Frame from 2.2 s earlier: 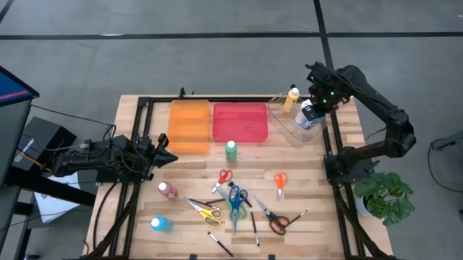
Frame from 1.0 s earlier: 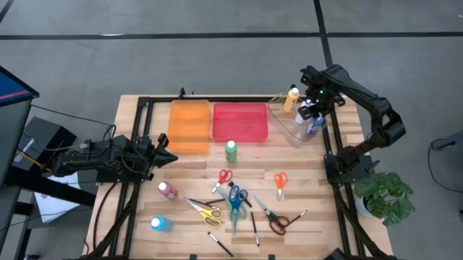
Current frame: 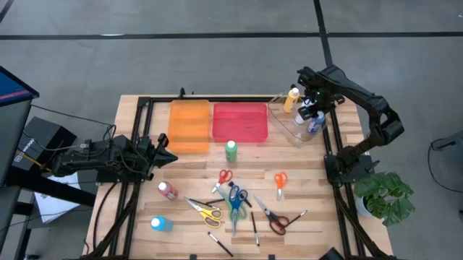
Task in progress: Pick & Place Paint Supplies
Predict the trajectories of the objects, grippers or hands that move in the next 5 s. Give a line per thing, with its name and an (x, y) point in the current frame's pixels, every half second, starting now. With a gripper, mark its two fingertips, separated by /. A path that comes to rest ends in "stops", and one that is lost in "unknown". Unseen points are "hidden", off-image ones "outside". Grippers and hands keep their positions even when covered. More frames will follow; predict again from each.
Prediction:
robot's right gripper: (315, 117)/(323, 114) (314, 118)/(324, 113) (314, 114)/(325, 109) (295, 88)/(306, 82) (246, 125)/(250, 112) (226, 145)/(228, 134) (223, 149)/(225, 138) (231, 146)/(233, 134) (226, 144)/(228, 132) (227, 147)/(228, 135) (230, 149)/(231, 138)

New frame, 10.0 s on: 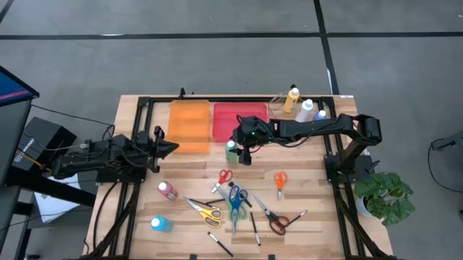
green paint bottle: (231, 152) (231, 152) (231, 152) (231, 152) (231, 152) (237, 147) (259, 123) (275, 110) (283, 104) (281, 108) (280, 109)
robot's right gripper: (229, 151)/(230, 139) (229, 151)/(230, 139) (229, 150)/(230, 140) (229, 148)/(230, 142) (229, 149)/(229, 144) (236, 146)/(236, 140) (263, 116)/(264, 110) (279, 94)/(282, 90) (282, 97)/(285, 93) (280, 101)/(284, 98) (280, 102)/(284, 99)

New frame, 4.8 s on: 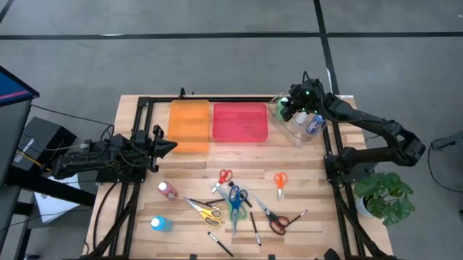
robot's left gripper: (177, 144)/(177, 144) (177, 144)/(177, 144) (177, 144)/(177, 144) (177, 144)/(177, 144) (177, 144)/(177, 144) (177, 144)/(177, 144) (177, 144)/(177, 144) (178, 144)/(178, 144) (178, 144)/(178, 144) (178, 147)/(178, 147) (180, 157)/(180, 157)
robot's right gripper: (280, 102)/(284, 99) (279, 103)/(282, 99) (277, 104)/(282, 99) (274, 99)/(281, 92) (262, 108)/(263, 104) (245, 129)/(245, 128) (232, 141)/(233, 135) (232, 147)/(234, 136) (233, 158)/(233, 147) (234, 161)/(234, 151) (234, 162)/(234, 152)

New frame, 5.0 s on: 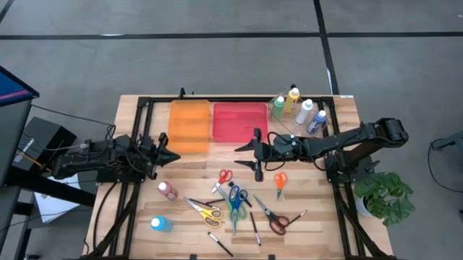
robot's left gripper: (180, 157)/(180, 157) (180, 157)/(180, 157) (180, 157)/(180, 157) (180, 157)/(180, 157) (181, 157)/(181, 157) (181, 156)/(181, 156) (181, 156)/(181, 156) (181, 156)/(181, 156) (180, 151)/(180, 151) (177, 163)/(176, 165) (169, 185)/(165, 189)

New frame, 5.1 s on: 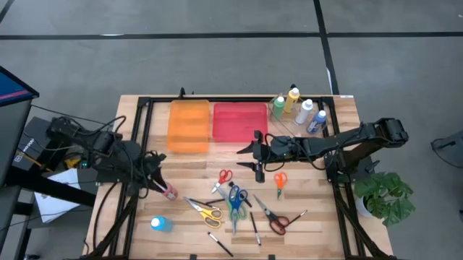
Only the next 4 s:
robot's left gripper: (166, 189)/(163, 192) (156, 178)/(156, 178) (150, 181)/(149, 183) (152, 178)/(150, 189) (155, 176)/(152, 188) (156, 181)/(154, 192) (158, 180)/(157, 192) (165, 175)/(164, 186) (167, 172)/(167, 183)

